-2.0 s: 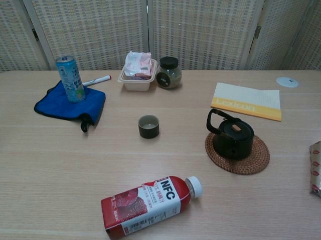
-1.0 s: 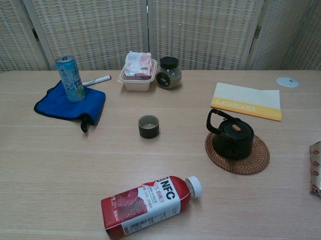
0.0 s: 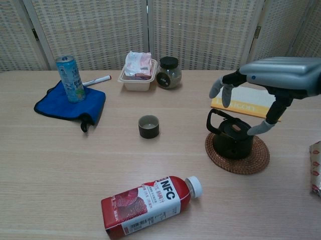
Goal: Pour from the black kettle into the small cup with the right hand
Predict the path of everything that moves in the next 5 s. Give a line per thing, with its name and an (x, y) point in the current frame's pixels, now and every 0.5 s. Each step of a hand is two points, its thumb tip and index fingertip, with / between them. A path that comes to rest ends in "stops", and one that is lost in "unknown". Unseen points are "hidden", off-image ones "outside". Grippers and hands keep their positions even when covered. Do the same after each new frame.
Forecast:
black kettle: (232, 136) (232, 136) (232, 136) (233, 136) (235, 137) (239, 139) (239, 139) (239, 139) (240, 142) stops
five-fingered robot hand: (248, 133)/(226, 106) (219, 132)/(201, 109) (216, 143)/(199, 121) (224, 143)/(209, 123) (239, 139)/(225, 119) (274, 141)/(258, 117) (289, 138)/(267, 111) (294, 147)/(271, 120) (302, 160)/(279, 134) (297, 140)/(272, 109) (273, 157)/(224, 110)

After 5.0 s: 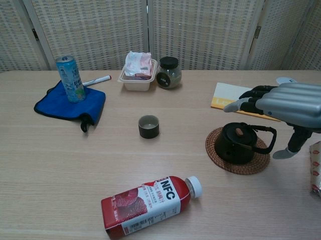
black kettle: (240, 142) (238, 141) (232, 136) (226, 131) (226, 131) (226, 131) (226, 131) (228, 133) (227, 134) (228, 134) (231, 135)
round woven coaster: (237, 151) (236, 149) (230, 143) (225, 140) stops
five-fingered robot hand: (273, 157)/(224, 110) (266, 152)/(222, 108) (255, 147)/(213, 103) (242, 143)/(204, 100) (257, 145)/(226, 116) (260, 151)/(233, 125) (262, 156)/(237, 134) (266, 159)/(243, 139) (265, 161)/(243, 140) (270, 167)/(249, 149) (269, 166)/(259, 151)

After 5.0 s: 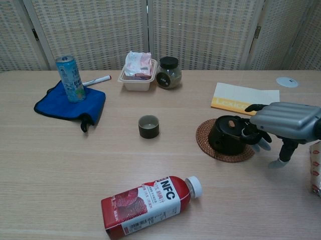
black kettle: (231, 135) (231, 135) (238, 138) (247, 142) (246, 140) (245, 138) (243, 133) (237, 123) (219, 109) (195, 97) (176, 97)
round woven coaster: (226, 140) (226, 140) (229, 142) (234, 145) stops
five-fingered robot hand: (269, 166)/(259, 151) (261, 161)/(263, 146) (252, 153)/(264, 133) (244, 145)/(267, 121) (243, 143)/(267, 118) (238, 134)/(266, 115) (232, 120)/(263, 110) (225, 111)/(254, 101) (206, 96)/(233, 86) (179, 88)/(202, 76) (156, 93)/(176, 80)

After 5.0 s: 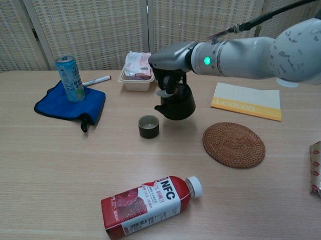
black kettle: (176, 97) (170, 97) (167, 97) (166, 97) (166, 97) (168, 95) stops
five-fingered robot hand: (156, 93)/(176, 80) (149, 97)/(166, 83) (146, 97)/(161, 83) (146, 101)/(159, 86) stops

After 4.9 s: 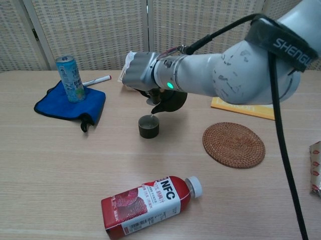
black kettle: (168, 94) (166, 94) (165, 93) (199, 93) (230, 108) (233, 123) (234, 127) (234, 130) stops
five-fingered robot hand: (146, 101)/(157, 87) (144, 101)/(156, 86) (144, 91)/(161, 77) (181, 83)/(205, 69) (215, 97)/(241, 87) (225, 118)/(249, 101) (229, 128)/(250, 106) (233, 133)/(248, 113) (235, 135)/(235, 115) (238, 128)/(220, 94) (283, 104)/(262, 56)

